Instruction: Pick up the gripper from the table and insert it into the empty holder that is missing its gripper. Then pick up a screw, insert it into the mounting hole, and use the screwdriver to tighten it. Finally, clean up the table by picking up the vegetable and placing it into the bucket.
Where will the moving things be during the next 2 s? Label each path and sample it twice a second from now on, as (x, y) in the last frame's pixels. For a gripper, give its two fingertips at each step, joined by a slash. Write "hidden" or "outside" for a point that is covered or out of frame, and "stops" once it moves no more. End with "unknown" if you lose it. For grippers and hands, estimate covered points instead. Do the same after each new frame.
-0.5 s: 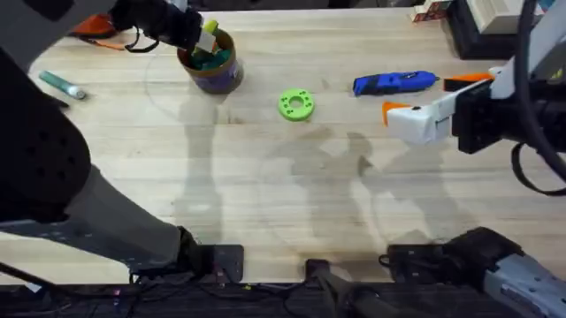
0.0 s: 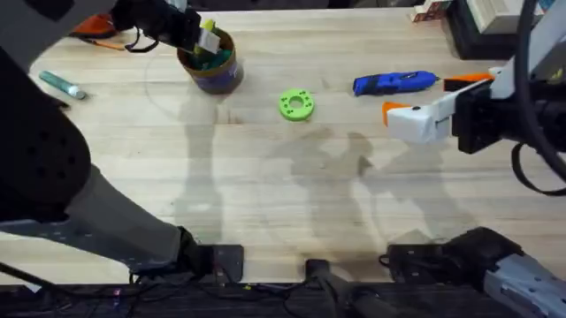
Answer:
left gripper: (218, 49)/(200, 30) (224, 54)/(198, 23) (223, 45)/(197, 14) (228, 63)/(198, 27) (232, 78)/(200, 37)

